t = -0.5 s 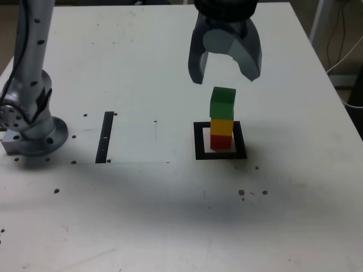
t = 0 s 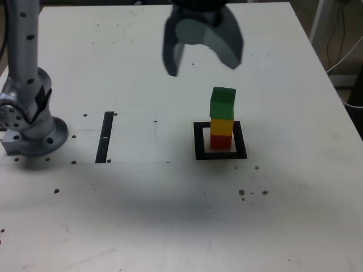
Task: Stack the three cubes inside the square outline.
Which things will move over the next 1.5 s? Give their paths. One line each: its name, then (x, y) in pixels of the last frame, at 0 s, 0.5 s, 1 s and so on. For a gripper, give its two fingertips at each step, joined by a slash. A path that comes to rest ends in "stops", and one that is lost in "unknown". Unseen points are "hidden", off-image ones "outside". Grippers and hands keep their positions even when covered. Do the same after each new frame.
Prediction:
gripper: (234, 80)/(180, 67) (166, 87)/(113, 73) (140, 115)/(89, 101) (132, 129)/(82, 117)

